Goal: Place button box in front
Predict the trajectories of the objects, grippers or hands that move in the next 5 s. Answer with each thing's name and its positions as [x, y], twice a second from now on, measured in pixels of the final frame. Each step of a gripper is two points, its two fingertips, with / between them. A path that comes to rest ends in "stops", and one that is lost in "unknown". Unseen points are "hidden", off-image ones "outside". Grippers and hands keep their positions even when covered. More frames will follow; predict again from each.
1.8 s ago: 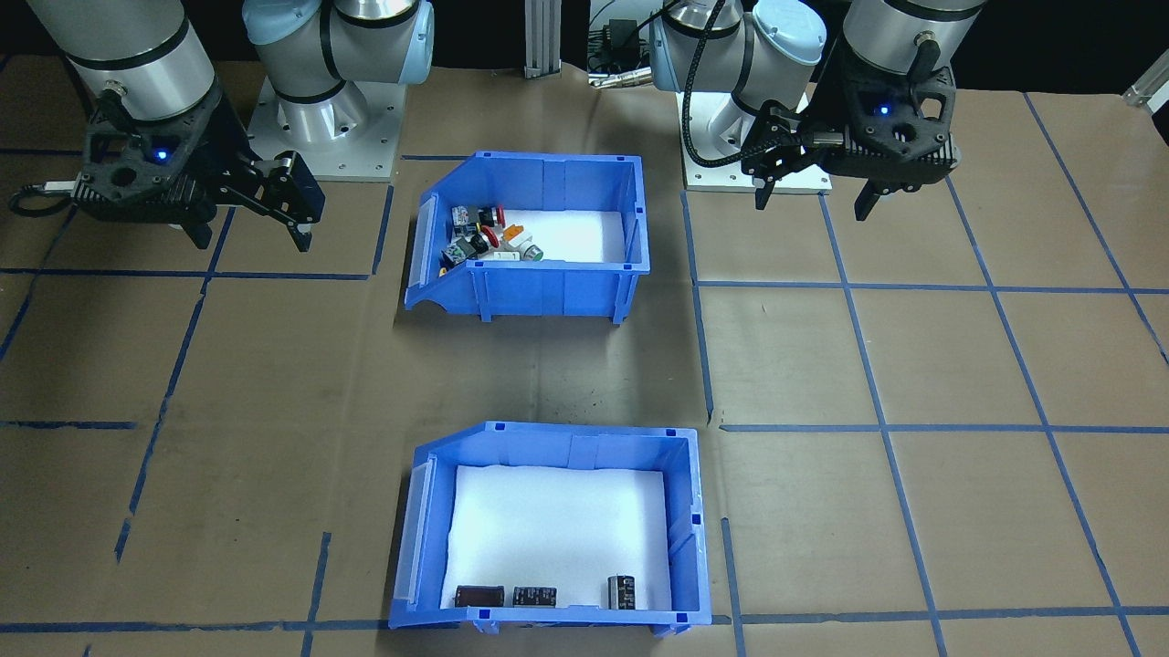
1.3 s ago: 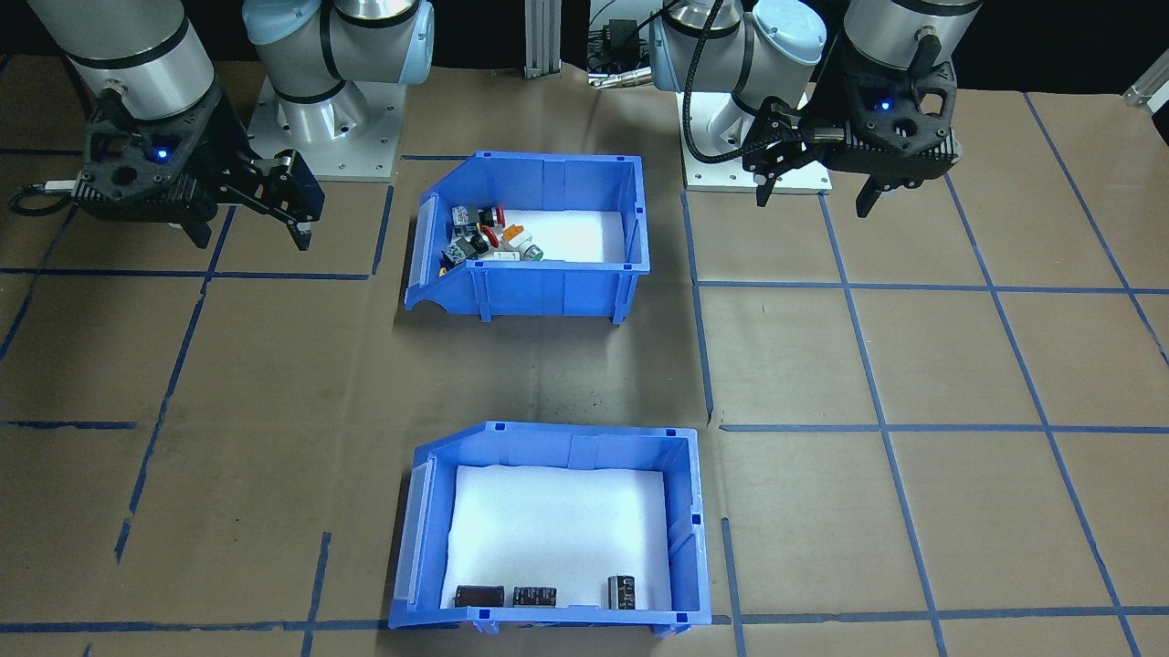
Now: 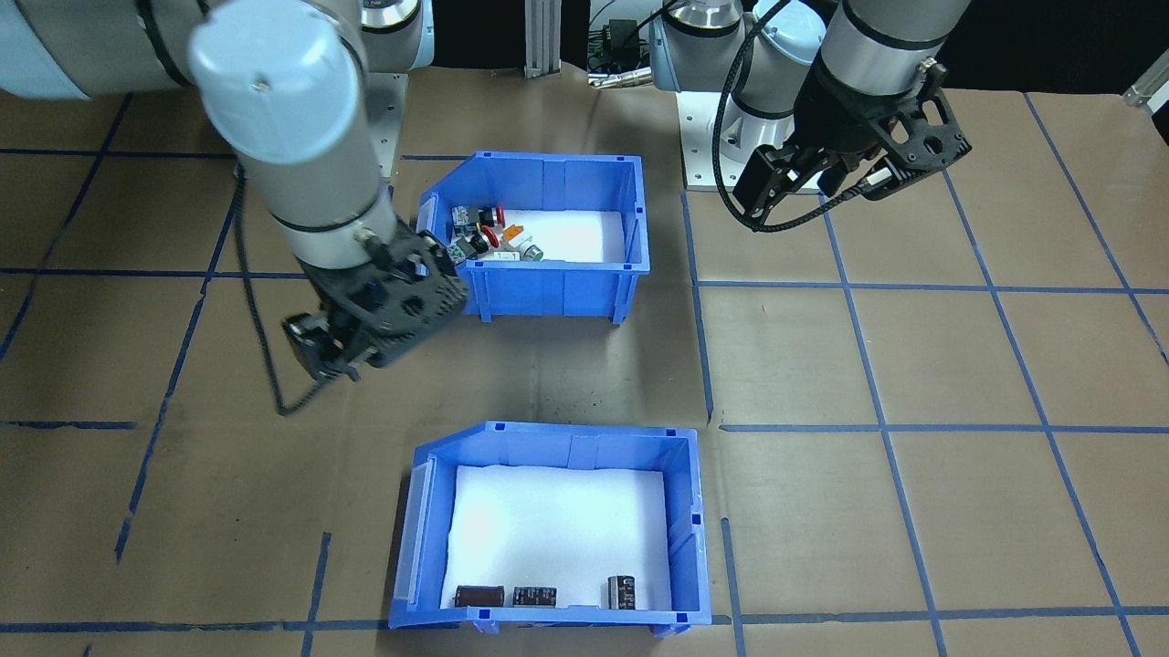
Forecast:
blue bin with buttons: [530, 237] [530, 237] [530, 237] [530, 237] [530, 237] [530, 237] [530, 237] [535, 245] [551, 267] [567, 290] [550, 376]
blue bin with dark capacitors: [552, 527] [552, 527] [552, 527] [552, 527] [552, 527] [462, 547] [354, 571] [262, 560] [202, 473] [143, 386] [140, 367]
left gripper: [343, 378]/[427, 350] [429, 430]/[501, 409] [481, 451]/[532, 434] [528, 468]/[557, 453] [576, 484]/[582, 473] [493, 505]/[497, 494] [382, 527]/[388, 515] [280, 510]/[288, 498] [198, 410]/[205, 399] [116, 310]/[123, 301] [120, 290]/[127, 281]
right gripper: [754, 224]/[842, 203] [735, 221]/[809, 186] [690, 211]/[742, 183] [641, 201]/[670, 181] [593, 190]/[599, 179] [577, 190]/[579, 181] [567, 192]/[569, 183] [565, 199]/[567, 190] [579, 217]/[581, 207] [593, 234]/[595, 225] [582, 314]/[584, 304]

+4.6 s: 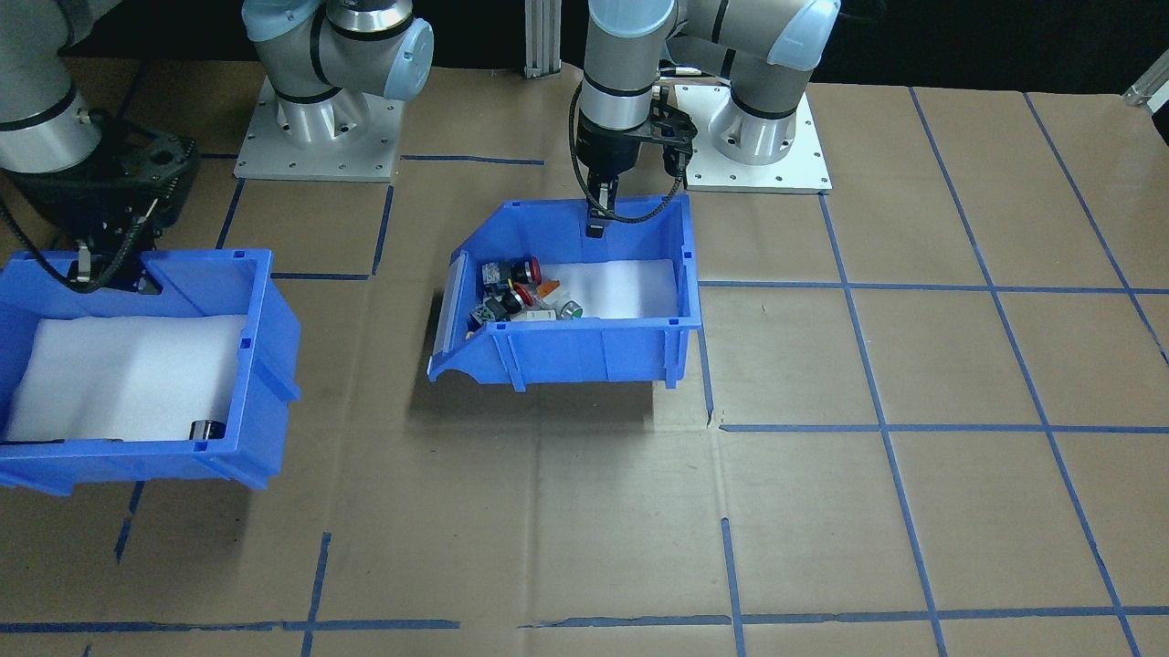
blue bin with buttons: [570, 294] [546, 395] [522, 492] [521, 510] [522, 522] stops
blue bin with dark capacitors: [132, 370] [142, 366] [152, 361] [155, 361] [155, 361] [160, 357] [178, 342] [196, 326] [232, 308] [335, 284] [424, 279]
left gripper: [100, 292]/[108, 283] [124, 290]/[131, 281] [146, 288]/[154, 279] [150, 288]/[157, 279] [150, 288]/[157, 279] [155, 285]/[162, 276] [173, 271]/[179, 262] [190, 257]/[196, 248] [230, 242]/[236, 233] [350, 222]/[354, 213] [439, 221]/[441, 212]
right gripper: [595, 237]/[597, 228] [580, 331]/[581, 321] [564, 421]/[566, 410] [561, 442]/[563, 431] [559, 461]/[561, 450] [569, 455]/[578, 443] [612, 384]/[649, 367] [656, 312]/[720, 292] [697, 245]/[785, 227] [726, 199]/[823, 203] [716, 177]/[809, 183]

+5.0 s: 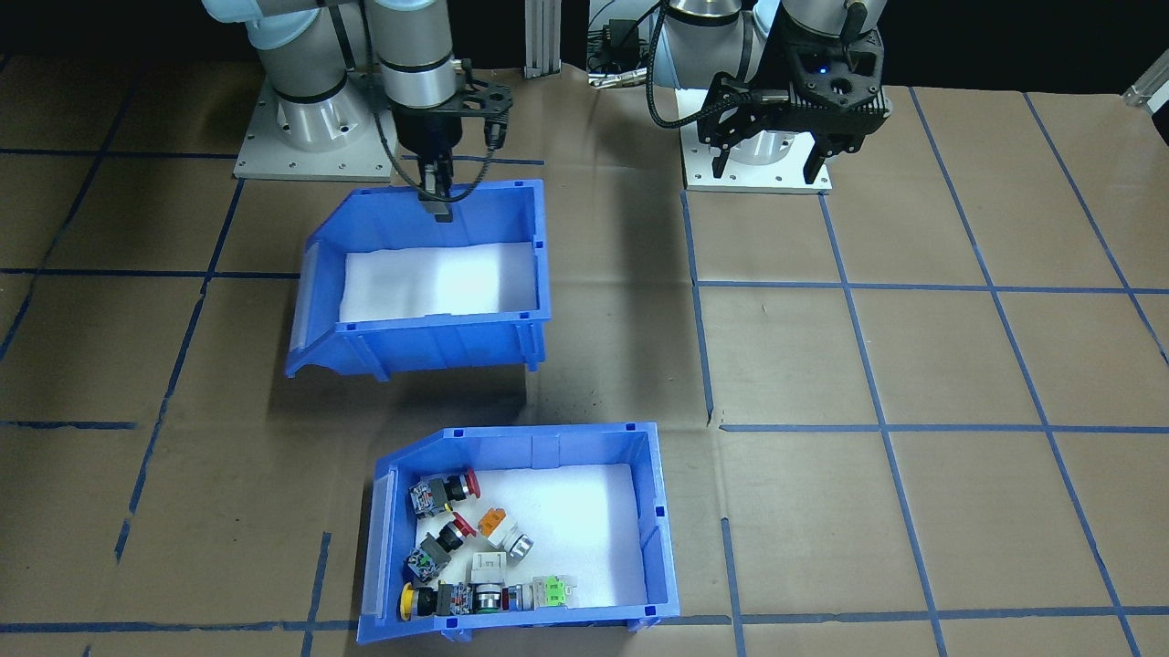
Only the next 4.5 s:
blue bin with dark capacitors: [426, 279] [454, 278] [481, 278] stops
left gripper: [440, 221]/[442, 212] [467, 223]/[468, 214] [494, 226]/[495, 217] [442, 229]/[463, 211] [367, 233]/[414, 203] [292, 236]/[365, 196] [256, 239]/[340, 208] [235, 242]/[326, 229] [215, 244]/[312, 250] [227, 252]/[326, 258]
right gripper: [716, 177]/[809, 183] [717, 174]/[809, 182] [718, 170]/[809, 181] [720, 177]/[812, 187] [722, 187]/[817, 195] stops

